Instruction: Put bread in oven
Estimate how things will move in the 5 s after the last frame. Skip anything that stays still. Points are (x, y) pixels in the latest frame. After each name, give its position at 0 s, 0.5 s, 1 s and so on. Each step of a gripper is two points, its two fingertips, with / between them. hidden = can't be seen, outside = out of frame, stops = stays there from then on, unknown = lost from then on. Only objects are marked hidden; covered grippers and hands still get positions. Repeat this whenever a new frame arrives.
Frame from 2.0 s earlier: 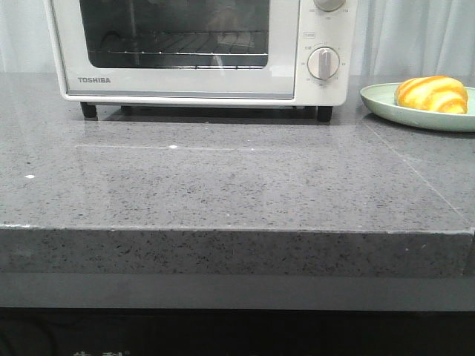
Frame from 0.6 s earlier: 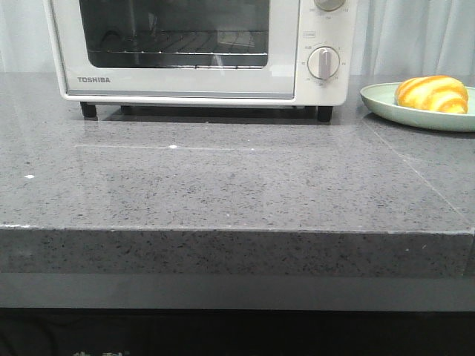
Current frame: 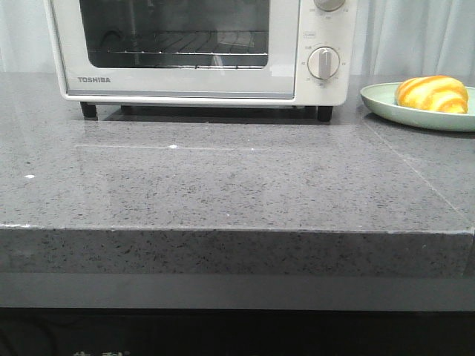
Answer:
white oven door with glass window: (174, 46) (174, 46) (174, 46) (174, 46) (174, 46) (174, 46) (173, 46) (166, 64) (159, 123) stops
robot's right gripper: outside outside outside outside outside outside outside outside outside outside (446, 75)/outside

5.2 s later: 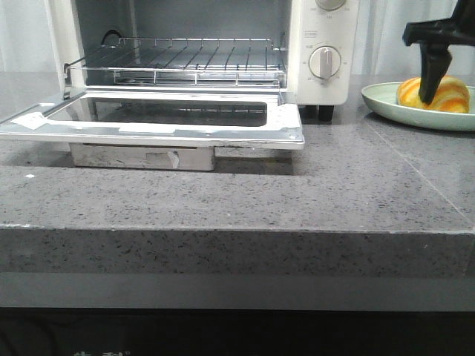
yellow croissant: (433, 96) (437, 91) (441, 50) (394, 28) (321, 32) (255, 33) (200, 34) (202, 35) (206, 36) (210, 38) (210, 38)
robot's right gripper: (429, 94)/outside (426, 101)/(457, 102) (455, 29)/outside (438, 31)/outside (222, 28)/(263, 33) (189, 16)/(223, 8) (191, 34)/(218, 21) (184, 38)/(224, 18) (169, 24)/(222, 11) (210, 3)/outside outside

